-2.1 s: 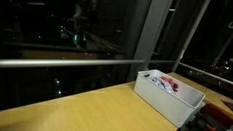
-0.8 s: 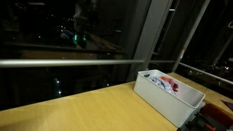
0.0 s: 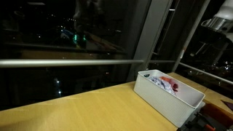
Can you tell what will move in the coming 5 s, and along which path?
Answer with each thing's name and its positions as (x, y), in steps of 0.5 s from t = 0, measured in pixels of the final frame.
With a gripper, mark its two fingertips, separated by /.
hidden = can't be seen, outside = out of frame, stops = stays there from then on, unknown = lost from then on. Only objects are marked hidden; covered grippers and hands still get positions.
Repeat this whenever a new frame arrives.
lilac checkered cloth: (162, 86) (162, 86) (161, 87) (162, 87) (166, 83) (171, 71) (172, 61) (158, 64) (144, 67) (144, 94) (137, 111)
pink and orange cloth: (170, 85) (170, 85) (168, 87) (168, 87) (173, 84) (175, 71) (171, 59) (157, 61) (143, 63) (142, 88) (144, 103)
gripper: (194, 58)/(190, 60) (175, 73)/(169, 76) (166, 89)/(161, 92) (162, 95)/(159, 96) (167, 83)/(167, 83) (177, 61)/(177, 61) (184, 33)/(184, 33) (180, 4)/(180, 4) (152, 36)/(152, 36) (151, 74)/(151, 74) (154, 74)/(154, 77)

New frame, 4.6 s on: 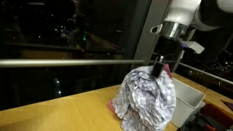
lilac checkered cloth: (145, 100) (135, 113) stops
pink and orange cloth: (143, 93) (145, 106) stops
navy blue cloth: hidden hidden hidden hidden hidden hidden hidden hidden (169, 86) (172, 70) (166, 60)
off-white towel: hidden (163, 90) (163, 90) (163, 90) (163, 90) (163, 91) (163, 91) (165, 87) (170, 71) (176, 41) (173, 19)
gripper: (152, 78)/(152, 79) (158, 69)/(157, 73) (180, 61)/(178, 66) (172, 72)/(170, 77) (161, 81)/(158, 86) (158, 90)/(155, 95) (158, 93)/(156, 95) (160, 92)/(160, 92) (166, 76)/(165, 77) (172, 49)/(172, 50) (167, 21)/(167, 21)

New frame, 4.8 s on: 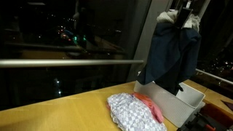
navy blue cloth: (171, 59) (158, 62) (145, 65) (132, 69) (123, 71) (123, 79) (127, 87) (130, 95) (131, 103) (132, 108) (131, 109)
off-white towel: (179, 20) (165, 18) (150, 15) (136, 13) (127, 13) (127, 26) (130, 44) (133, 61) (137, 77) (135, 97) (132, 109)
gripper: (172, 31)/(171, 32) (153, 19)/(153, 19) (137, 28)/(137, 29) (127, 23)/(126, 24) (118, 24)/(118, 25) (117, 28)/(117, 29) (124, 48)/(124, 49) (128, 71)/(128, 72) (134, 82)/(133, 84) (143, 73)/(143, 78) (154, 62)/(156, 68)

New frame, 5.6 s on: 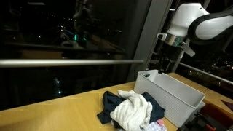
orange plush vegetable with green leaves: hidden hidden hidden hidden hidden hidden (161, 86) (165, 78) (167, 63) (161, 58) (153, 67)
gripper: (159, 66)/(160, 73) (163, 66)/(163, 72) (161, 70)/(161, 75) (157, 77)/(157, 81) (154, 83)/(154, 88) (153, 86)/(153, 90) (155, 87)/(155, 88) (164, 73)/(164, 74) (164, 56)/(164, 57) (155, 46)/(156, 47) (151, 52)/(153, 54)

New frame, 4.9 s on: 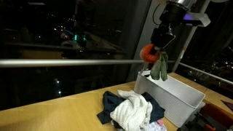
off-white towel: (132, 110) (131, 112) (130, 115) (130, 115) (130, 115) (130, 115) (130, 115) (130, 115) (130, 115) (131, 115) (132, 114)
orange plush vegetable with green leaves: (154, 61) (145, 93) (140, 102) (140, 102) (140, 102) (140, 102) (140, 102) (140, 102) (140, 102) (141, 103) (145, 105)
gripper: (150, 52)/(152, 54) (175, 41)/(187, 44) (196, 36)/(213, 39) (195, 37)/(213, 40) (187, 38)/(205, 42) (155, 49)/(168, 56) (125, 70)/(134, 78) (118, 79)/(126, 87) (122, 83)/(130, 91) (127, 89)/(132, 100) (134, 94)/(139, 104)

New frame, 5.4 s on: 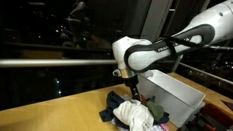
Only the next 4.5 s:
off-white towel: (134, 114) (134, 112) (139, 109) (150, 104) (169, 92) (184, 78) (181, 69) (179, 63) hidden hidden
orange plush vegetable with green leaves: (149, 106) (149, 101) (160, 95) (177, 84) (199, 64) (212, 43) (206, 37) (197, 43) (184, 71) (174, 94)
gripper: (137, 98)/(139, 104) (140, 94)/(140, 96) (154, 86)/(155, 87) (171, 78)/(172, 79) (198, 58)/(199, 60) (215, 28)/(215, 29) (211, 15)/(211, 16) (189, 40)/(189, 41) (179, 68)/(181, 70) (173, 62)/(179, 67)

